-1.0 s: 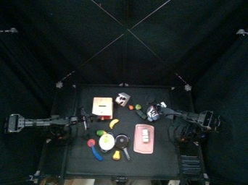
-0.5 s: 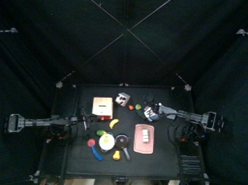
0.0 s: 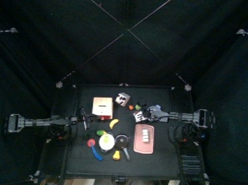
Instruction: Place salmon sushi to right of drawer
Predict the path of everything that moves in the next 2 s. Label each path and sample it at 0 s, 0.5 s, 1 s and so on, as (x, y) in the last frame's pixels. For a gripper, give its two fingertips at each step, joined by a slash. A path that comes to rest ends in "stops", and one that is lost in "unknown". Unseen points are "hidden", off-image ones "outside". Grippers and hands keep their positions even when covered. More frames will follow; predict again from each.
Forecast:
salmon sushi: (138, 113) (135, 114) (132, 116) (129, 116) (128, 116)
robot's right gripper: (135, 118)/(140, 115) (129, 119)/(135, 117) (129, 121)/(135, 120) (126, 120)/(132, 118) (124, 119)/(132, 117)

